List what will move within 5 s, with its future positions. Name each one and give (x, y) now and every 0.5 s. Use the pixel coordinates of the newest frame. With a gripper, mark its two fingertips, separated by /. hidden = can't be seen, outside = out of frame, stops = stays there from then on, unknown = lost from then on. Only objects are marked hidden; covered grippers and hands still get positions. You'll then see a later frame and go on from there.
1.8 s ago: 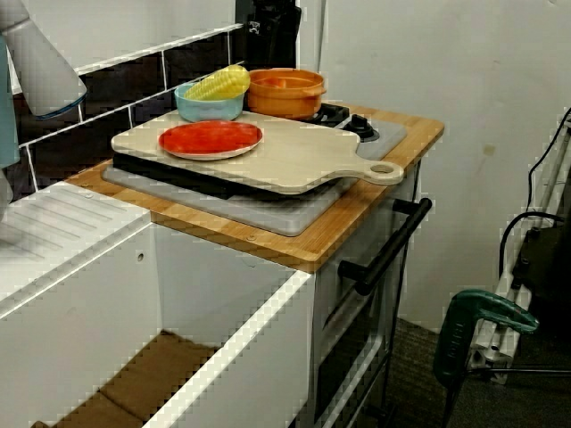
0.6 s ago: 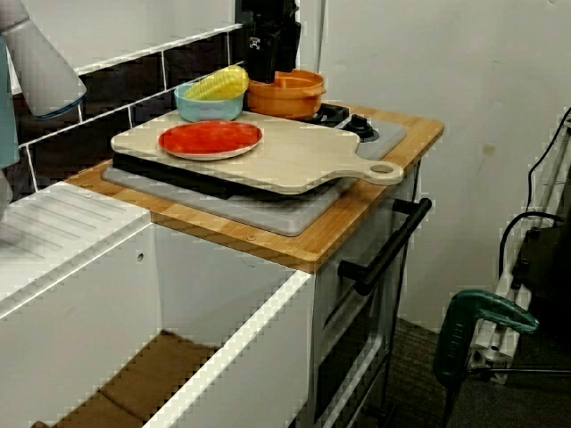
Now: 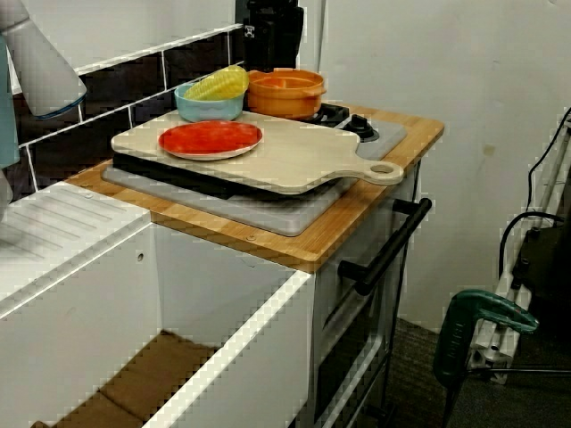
yellow toy corn cob: (219, 86) (219, 86) (219, 86) (219, 86) (220, 86) (220, 86) (220, 86) (220, 86) (222, 86) (225, 83) (228, 65)
black robot gripper: (259, 71)/(285, 62) (244, 67)/(275, 59) (229, 62)/(264, 55) (216, 65)/(254, 56) (213, 71)/(250, 62) (212, 78)/(248, 68) (211, 85)/(245, 73) (214, 87)/(242, 76) (217, 87)/(243, 76) (220, 84)/(245, 73) (224, 64)/(248, 53)

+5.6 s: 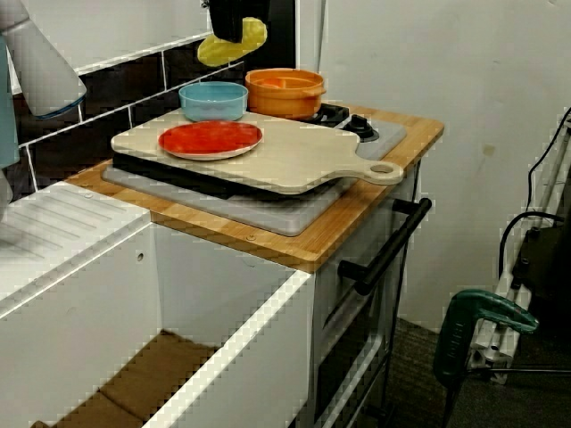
yellow toy corn cob: (232, 43) (250, 45) (254, 48) (230, 60) (215, 78) (221, 96) (226, 115) (231, 129) stops
black robot gripper: (228, 40)/(252, 30) (248, 43)/(273, 33) (254, 47)/(280, 35) (233, 59)/(260, 46) (219, 74)/(247, 60) (223, 87)/(252, 73) (227, 99)/(256, 85) (229, 108)/(259, 95) (224, 102)/(254, 90) (219, 97)/(249, 86) (214, 92)/(244, 81)

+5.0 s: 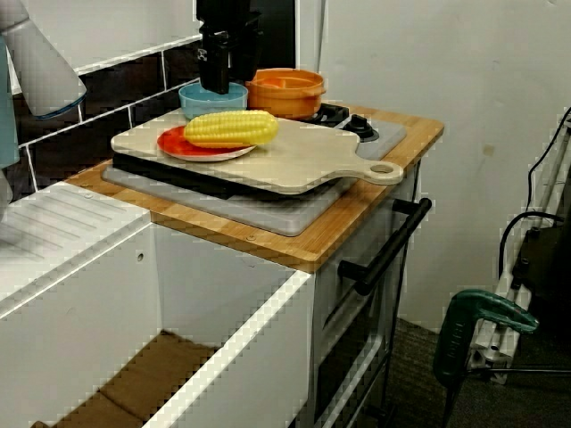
light blue bowl: (213, 102) (213, 102) (213, 102) (213, 102) (213, 102) (213, 102) (215, 99) (220, 91) (226, 83) (241, 80) (263, 78)
black robot gripper: (214, 92)/(244, 81) (210, 95)/(239, 84) (203, 99)/(231, 88) (189, 105)/(218, 93) (176, 111)/(205, 99) (183, 114)/(204, 102) (190, 113)/(205, 101) (197, 104)/(211, 93) (203, 96)/(216, 86) (218, 92)/(231, 82) (239, 91)/(252, 80)

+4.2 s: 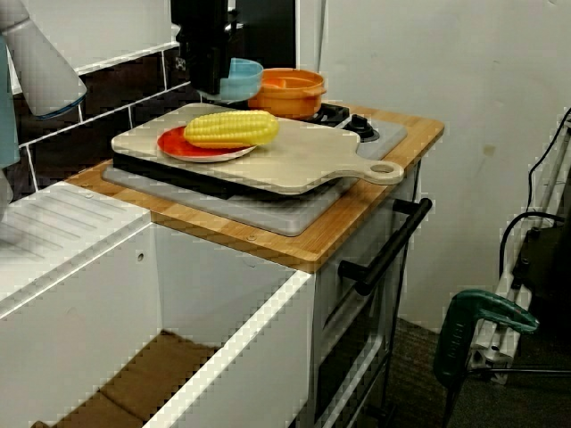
light blue bowl: (228, 80) (250, 79) (270, 80) (285, 85) (301, 89) (309, 98) (312, 109) (309, 115) (306, 122) (303, 128) (304, 128)
black robot gripper: (206, 93)/(219, 83) (227, 92)/(240, 81) (246, 92)/(259, 82) (261, 96)/(275, 85) (277, 99)/(292, 89) (285, 107)/(300, 96) (287, 119)/(302, 106) (283, 122)/(301, 111) (279, 125)/(301, 115) (273, 124)/(298, 115) (259, 105)/(287, 97)

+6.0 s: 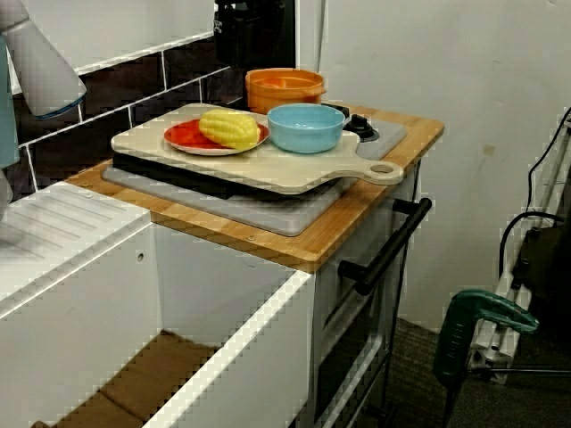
orange pot: (285, 93) (285, 93) (285, 93) (285, 93) (285, 93) (284, 93) (280, 93) (280, 90) (282, 86) (284, 81) (284, 71)
black robot gripper: (230, 68)/(266, 61) (237, 76)/(271, 67) (241, 83)/(274, 73) (238, 89)/(272, 79) (236, 95)/(269, 86) (237, 104)/(268, 89) (246, 103)/(264, 90) (250, 100)/(264, 88) (253, 95)/(266, 83) (255, 90)/(268, 79) (256, 79)/(269, 68)

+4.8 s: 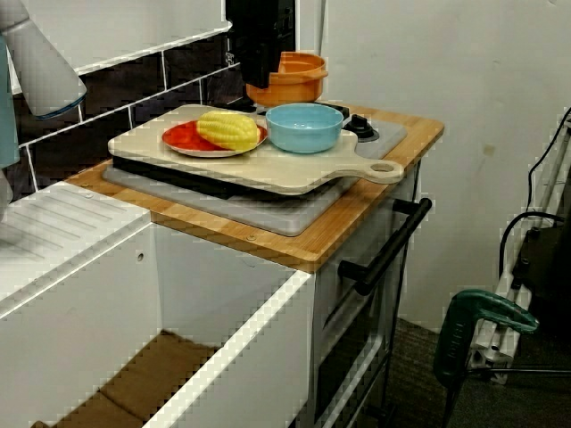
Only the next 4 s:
orange pot: (285, 78) (282, 62) (280, 58) (277, 54) (267, 52) (255, 49) (248, 47) stops
black robot gripper: (257, 87)/(269, 76) (256, 71)/(268, 59) (253, 67)/(265, 55) (250, 63)/(263, 51) (239, 60)/(252, 48) (226, 57)/(240, 45) (219, 55)/(233, 43) stops

